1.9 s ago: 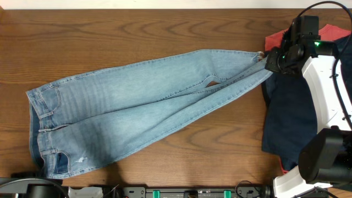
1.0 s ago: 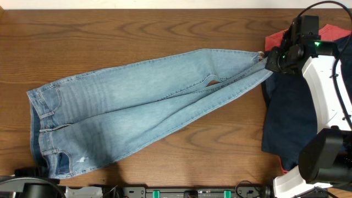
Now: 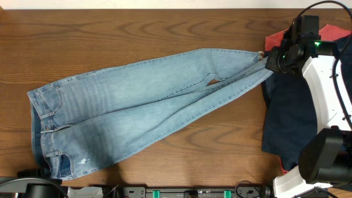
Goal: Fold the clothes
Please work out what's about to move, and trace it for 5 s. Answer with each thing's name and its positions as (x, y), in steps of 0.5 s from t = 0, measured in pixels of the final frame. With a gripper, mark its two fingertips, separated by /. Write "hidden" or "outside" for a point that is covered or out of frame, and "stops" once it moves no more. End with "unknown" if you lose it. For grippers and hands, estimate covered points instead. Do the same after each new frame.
light blue jeans: (129, 109) (129, 108) (129, 108) (130, 107) (130, 106) (130, 106) (130, 105) (130, 100) (132, 91) (132, 88) (132, 88)
robot's left gripper: (51, 185)/(49, 170) (46, 181)/(42, 163) (50, 178)/(47, 162) (50, 178)/(48, 162) (41, 157)/(44, 142) (44, 106)/(45, 105) (64, 101)/(65, 100) (68, 75)/(68, 75) (77, 79)/(85, 73) (42, 125)/(44, 117) (44, 148)/(46, 138)
robot's right gripper: (273, 65)/(273, 65) (273, 64)/(273, 64) (273, 63)/(273, 63) (273, 60)/(273, 60) (272, 60)/(273, 61) (268, 63)/(268, 63) (260, 64)/(260, 64) (248, 56)/(248, 56) (244, 53)/(244, 53) (247, 55)/(247, 55) (249, 55)/(249, 55)

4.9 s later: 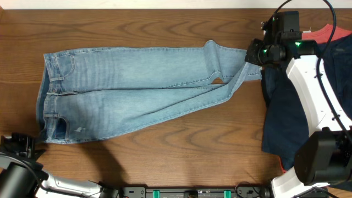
light blue jeans: (132, 88) (132, 88) (132, 88) (133, 89) (128, 104) (132, 107) (130, 97) (127, 87) (128, 86) stops
robot's left gripper: (45, 148)/(46, 139) (46, 146)/(48, 134) (43, 141)/(45, 134) (46, 142)/(46, 141) (18, 159)/(18, 158) (7, 163)/(7, 162) (3, 143)/(3, 142) (4, 114)/(4, 113) (15, 109)/(19, 92) (28, 120)/(34, 103) (31, 123)/(39, 106)
robot's right gripper: (249, 55)/(249, 55) (249, 55)/(249, 55) (249, 55)/(249, 55) (251, 57)/(251, 57) (271, 65)/(271, 65) (277, 57)/(277, 57) (255, 58)/(255, 58) (243, 38)/(243, 39) (223, 30)/(236, 38) (245, 41)/(252, 43) (238, 48)/(243, 50)

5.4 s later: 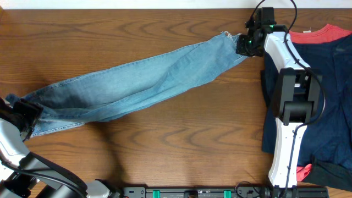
robot's left gripper: (31, 123)/(39, 107) (30, 124)/(38, 108) (30, 125)/(38, 108) (30, 125)/(38, 108) (30, 125)/(38, 108) (30, 125)/(38, 108) (36, 127)/(44, 111) (29, 124)/(39, 106) (4, 111)/(19, 93) (1, 93)/(16, 82) outside/(8, 72)
robot's right gripper: (239, 50)/(239, 50) (242, 40)/(242, 40) (245, 42)/(255, 44) (242, 53)/(248, 54) (242, 54)/(243, 54) (240, 43)/(240, 43) (249, 36)/(249, 36) (244, 46)/(256, 48) (241, 53)/(253, 55) (239, 60)/(249, 62) (199, 65)/(199, 65)

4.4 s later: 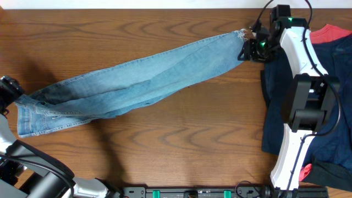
light blue jeans: (131, 86) (131, 86) (131, 86) (149, 80) (163, 77) (164, 77) (164, 77) (164, 78) (164, 80) (161, 83) (157, 86)
robot's left gripper: outside/(16, 81) (2, 88)/(15, 77) (5, 96)/(18, 81) (16, 108)/(31, 88) (27, 106)/(43, 88) (54, 75)/(73, 68) (72, 72)/(85, 68) (81, 70)/(81, 70) (79, 86)/(79, 86) (67, 109)/(67, 108) (57, 123)/(64, 117)
robot's right gripper: (239, 58)/(250, 60) (211, 65)/(213, 65) (182, 81)/(182, 81) (218, 67)/(218, 67) (236, 60)/(241, 61) (211, 59)/(218, 58) (196, 64)/(203, 63) (197, 63)/(203, 62) (199, 63)/(205, 62) (200, 62)/(206, 61) (201, 62)/(208, 61)

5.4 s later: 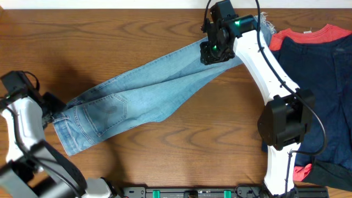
light blue jeans: (153, 89) (153, 89) (144, 91) (135, 93) stops
robot's left gripper: (47, 120)/(60, 108) (67, 106)/(70, 103) (83, 130)/(83, 129) (42, 135)/(42, 134) (40, 130)/(42, 128) stops
robot's right gripper: (202, 60)/(210, 59) (206, 49)/(216, 47) (225, 45)/(234, 44) (216, 38)/(227, 36) (229, 37)/(240, 36) (226, 35)/(234, 34) (224, 39)/(231, 38) (226, 39)/(226, 39) (232, 26)/(234, 25) (225, 34)/(233, 34) (225, 40)/(226, 40)

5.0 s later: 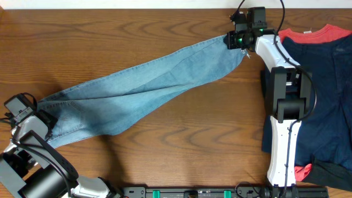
light blue jeans: (134, 92) (134, 92) (135, 90) (136, 90) (136, 89) (137, 89) (139, 89) (140, 90) (137, 90) stops
robot's left gripper: (41, 129)/(43, 127) (41, 129)/(43, 127) (41, 129)/(43, 127) (42, 129)/(45, 124) (46, 125)/(51, 119) (69, 116)/(75, 110) (56, 123)/(61, 116) (51, 121)/(56, 114) (48, 121)/(53, 114) (38, 113)/(43, 104) (45, 101)/(55, 90)
robot's right gripper: (225, 40)/(226, 40) (233, 33)/(233, 33) (238, 26)/(238, 26) (247, 22)/(259, 23) (244, 43)/(257, 44) (246, 50)/(246, 50) (265, 46)/(271, 47) (215, 68)/(215, 68) (223, 73)/(225, 73) (248, 50)/(259, 53) (243, 44)/(257, 46)

